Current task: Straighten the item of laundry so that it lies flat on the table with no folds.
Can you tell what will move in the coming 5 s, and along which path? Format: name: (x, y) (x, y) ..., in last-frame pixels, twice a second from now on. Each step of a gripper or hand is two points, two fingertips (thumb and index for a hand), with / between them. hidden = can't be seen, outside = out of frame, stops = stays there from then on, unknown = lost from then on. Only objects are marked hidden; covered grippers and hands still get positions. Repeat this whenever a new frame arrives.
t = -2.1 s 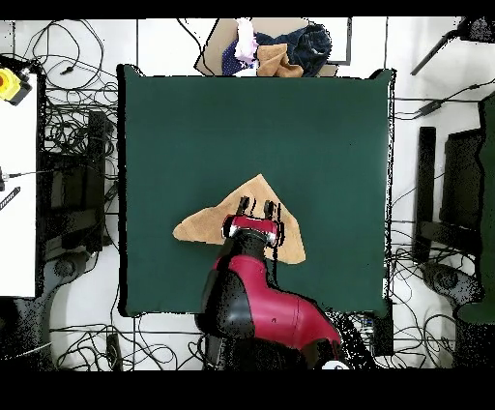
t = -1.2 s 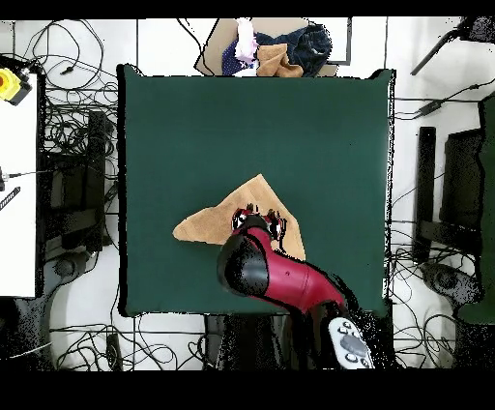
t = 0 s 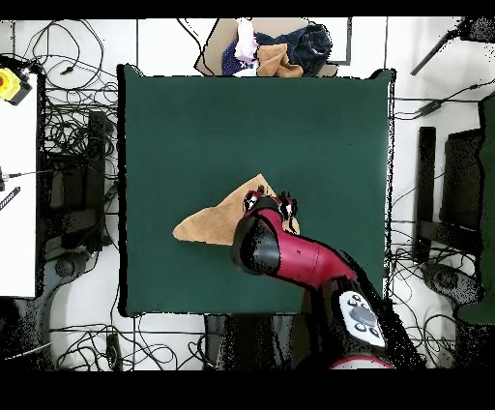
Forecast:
gripper: (265, 188)/(280, 191) (255, 188)/(269, 190) (246, 188)/(260, 190) (248, 183)/(261, 185) (256, 182)/(269, 184) (263, 185)/(276, 188) (260, 192)/(273, 195) (260, 192)/(273, 194) (262, 191)/(264, 191) stops

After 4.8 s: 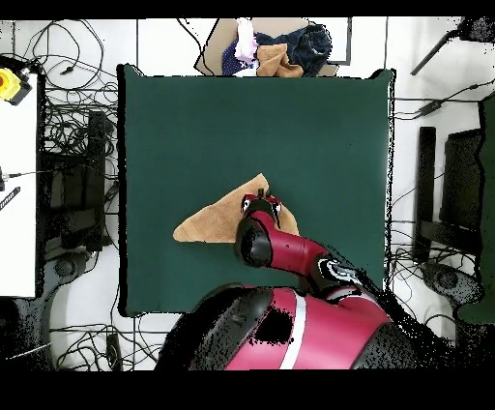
tan towel: (248, 224) (251, 221) (264, 213) (280, 203) (295, 194) (300, 192) (305, 194) (310, 194) (318, 196) (333, 200) (346, 207)
gripper: (263, 191)/(263, 191) (267, 191)/(267, 191) (286, 186)/(286, 186) (307, 178)/(307, 178) (331, 169)/(331, 169) (338, 166)/(338, 166) (345, 178)/(345, 178) (351, 187)/(351, 187) (356, 195)/(356, 195) (369, 205)/(369, 205) (383, 209)/(383, 209)

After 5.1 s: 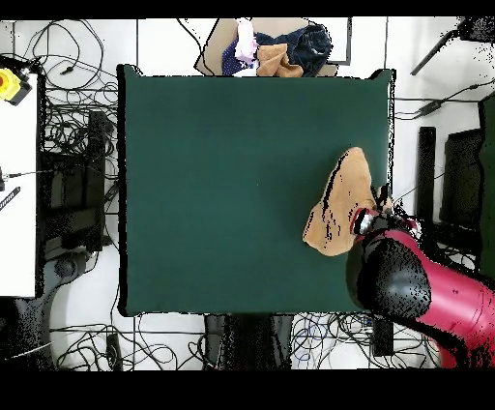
tan towel: (347, 208) (353, 217) (354, 228) (344, 224) (329, 219) (309, 215) (284, 210) (266, 219) (254, 225) (242, 227) (235, 227)
gripper: (382, 208)/(382, 208) (386, 219)/(386, 219) (391, 236)/(391, 236) (385, 235)/(385, 235) (357, 225)/(357, 225) (336, 222)/(336, 222) (301, 222)/(301, 222) (267, 229)/(267, 229) (244, 235)/(244, 235) (220, 242)/(220, 242) (204, 242)/(204, 242)

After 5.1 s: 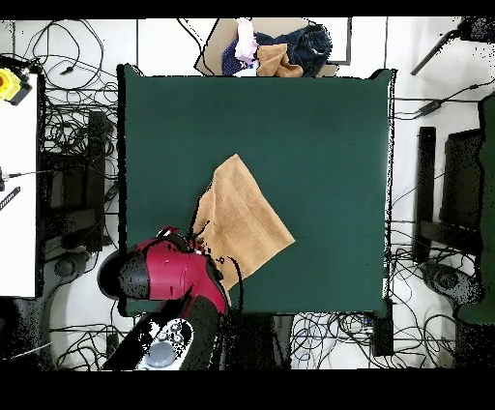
gripper: (200, 237)/(200, 237) (194, 225)/(205, 234) (191, 219)/(203, 229) (191, 214)/(203, 224) (216, 206)/(227, 217) (229, 200)/(239, 211) (233, 198)/(244, 208) (230, 200)/(241, 210) (225, 202)/(236, 211) (222, 204)/(232, 213) (215, 211)/(225, 219)

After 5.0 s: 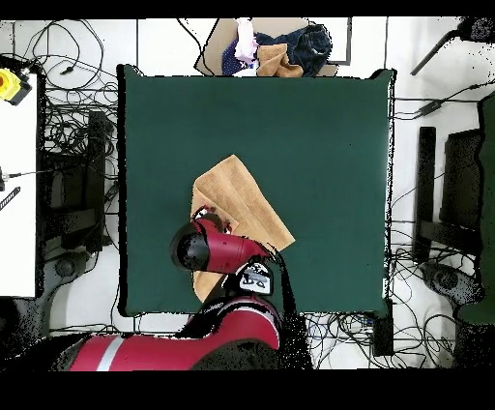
human hand: outside outside outside outside (249, 46)/(260, 51) (261, 51)/(270, 51) outside outside outside outside outside
gripper: (215, 210)/(226, 219) (214, 212)/(224, 220) (220, 218)/(221, 219) (219, 219)/(219, 219) (197, 220)/(197, 220) (172, 223)/(172, 223) (168, 227)/(168, 227) (167, 231)/(167, 231) (159, 233)/(159, 233) (172, 233)/(172, 233) (191, 230)/(191, 230)

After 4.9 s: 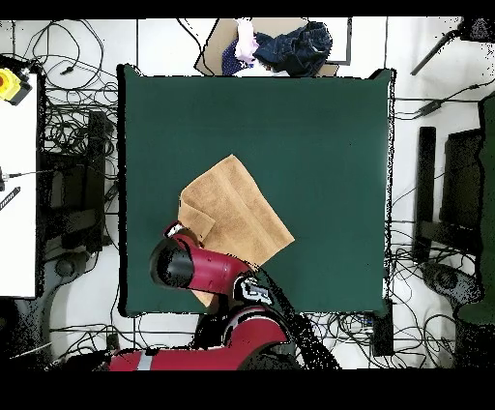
tan towel: (228, 229) (228, 229) (228, 229) (228, 229) (228, 229) (228, 229) (228, 229) (228, 229) (228, 229) (226, 227) (220, 223)
gripper: (186, 232)/(186, 232) (200, 226)/(200, 226) (202, 216)/(202, 216) (206, 217)/(206, 217) (208, 221)/(208, 221) (213, 217)/(213, 217) (217, 209)/(217, 209) (217, 209)/(217, 209) (214, 208)/(214, 208) (212, 207)/(212, 207) (205, 205)/(205, 205)

